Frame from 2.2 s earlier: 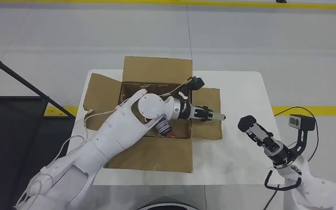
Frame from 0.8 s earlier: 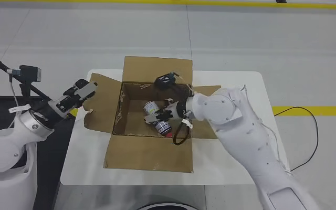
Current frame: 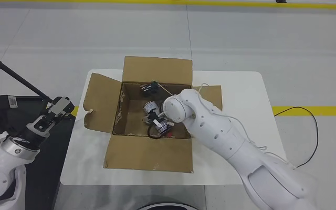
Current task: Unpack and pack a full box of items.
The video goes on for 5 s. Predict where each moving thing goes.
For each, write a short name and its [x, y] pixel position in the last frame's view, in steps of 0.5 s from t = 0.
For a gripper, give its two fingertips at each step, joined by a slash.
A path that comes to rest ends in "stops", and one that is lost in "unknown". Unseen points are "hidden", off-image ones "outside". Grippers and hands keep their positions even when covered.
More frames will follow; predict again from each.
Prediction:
spray can with red cap: [159, 119] [158, 119] [157, 119] [149, 113] [164, 94] [185, 86] [213, 82] [241, 94] [251, 113] [251, 121] [249, 123]
robot's right gripper: [142, 120]/[167, 106] [144, 121]/[167, 108] [149, 119]/[161, 112] [140, 114]/[153, 107] [152, 93]/[167, 85] [186, 78]/[204, 72] [190, 78]/[208, 73] [235, 89]/[252, 89] [243, 109]/[258, 111] [241, 117]/[255, 119] [240, 118]/[253, 120]

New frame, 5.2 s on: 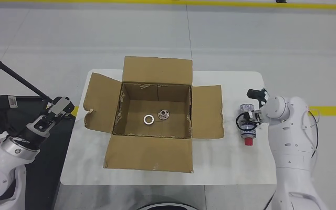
robot's right gripper: [239, 119]/[253, 121] [236, 120]/[256, 123] [235, 119]/[259, 122] [235, 118]/[260, 122] [234, 117]/[261, 120] [233, 108]/[261, 111] [203, 89]/[232, 82] [175, 86]/[204, 72] [151, 113]/[175, 97] [147, 113]/[172, 100] [144, 118]/[169, 104]

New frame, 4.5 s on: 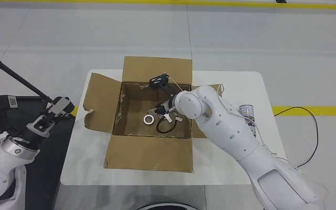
round metal flange: [163, 114] [163, 114] [163, 114] [163, 114] [163, 114] [163, 114] [162, 114] [160, 108] [157, 101] [161, 97] [200, 93]
robot's left gripper: [67, 101]/[66, 99] [69, 100]/[68, 99] [66, 100]/[65, 98] [67, 100]/[67, 97] [67, 100]/[67, 97] [67, 101]/[68, 98] [67, 102]/[67, 100] [65, 102]/[65, 101] [48, 105]/[49, 104] [63, 120]/[67, 123] [63, 120]/[67, 123]
robot's right gripper: [147, 113]/[172, 100] [144, 118]/[169, 104] [150, 113]/[171, 104] [153, 111]/[166, 106] [154, 113]/[166, 107] [158, 113]/[165, 110] [159, 115]/[164, 113] [150, 106]/[155, 103] [151, 97]/[156, 93] [152, 97]/[158, 93] [176, 85]/[182, 82]

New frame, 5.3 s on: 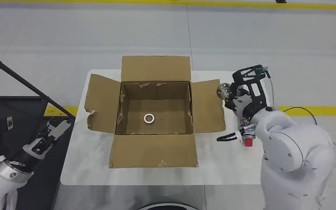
round metal flange: [224, 91] [230, 116] [228, 131] [227, 133] [225, 135] [222, 136] [222, 136] hidden hidden hidden hidden
robot's left gripper: [63, 120]/[67, 123] [63, 120]/[67, 123] [63, 120]/[67, 123] [63, 120]/[67, 123] [63, 120]/[67, 123] [63, 120]/[67, 123] [63, 120]/[67, 123] [63, 120]/[67, 123] [63, 120]/[67, 123] [63, 120]/[67, 123] [67, 136]/[69, 148]
robot's right gripper: [221, 90]/[228, 87] [236, 122]/[243, 120] [224, 129]/[230, 128] [225, 129]/[231, 129] [222, 131]/[227, 131] [218, 133]/[228, 132] [222, 119]/[252, 116] [194, 81]/[235, 64] [144, 108]/[170, 86] [140, 118]/[160, 104] [136, 112]/[161, 97]

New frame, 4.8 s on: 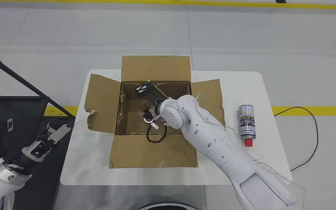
cardboard box: [155, 111] [155, 111] [155, 111] [155, 111] [155, 111] [154, 111] [152, 114] [151, 118] stops
white tape roll: [149, 118] [149, 118] [149, 118] [149, 118] [149, 118] [147, 118] [146, 121] [145, 124] [145, 125] [145, 127] [144, 122]
robot's left gripper: [63, 122]/[67, 128] [79, 159]/[80, 172] [87, 158]/[90, 168] [111, 164]/[111, 168] [119, 163]/[119, 163] [118, 164]/[118, 164] [115, 169]/[115, 169] [114, 175]/[114, 175] stops
robot's right gripper: [137, 117]/[159, 102] [136, 111]/[161, 96] [136, 111]/[161, 96] [136, 111]/[161, 96] [136, 111]/[161, 96] [136, 117]/[160, 101] [137, 119]/[161, 102] [139, 123]/[158, 109] [142, 125]/[154, 115] [144, 126]/[150, 121] [146, 120]/[146, 120]

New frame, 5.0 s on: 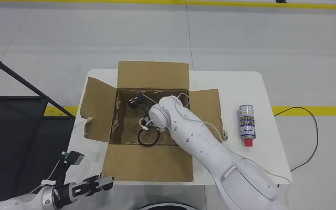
white tape roll: [144, 122] [144, 120] [167, 110] [239, 106] [272, 121] [266, 122] [264, 124] [262, 127] [262, 127] [262, 127] hidden
robot's left gripper: [114, 177]/[114, 178] [110, 174]/[108, 176] [89, 164]/[81, 168] [76, 156]/[61, 169] [76, 156]/[61, 169] [76, 156]/[61, 169] [76, 156]/[61, 169] [76, 156]/[61, 169] [76, 156]/[61, 169] [76, 156]/[61, 169] [68, 147]/[52, 158]
robot's right gripper: [146, 120]/[146, 120] [145, 116]/[145, 116] [167, 106]/[167, 106] [243, 104]/[243, 104] [277, 121]/[278, 121] [270, 122]/[270, 122] [268, 124]/[268, 124] [263, 126]/[269, 129] [260, 124]/[274, 131] [254, 101]/[286, 115] [209, 101]/[233, 101]

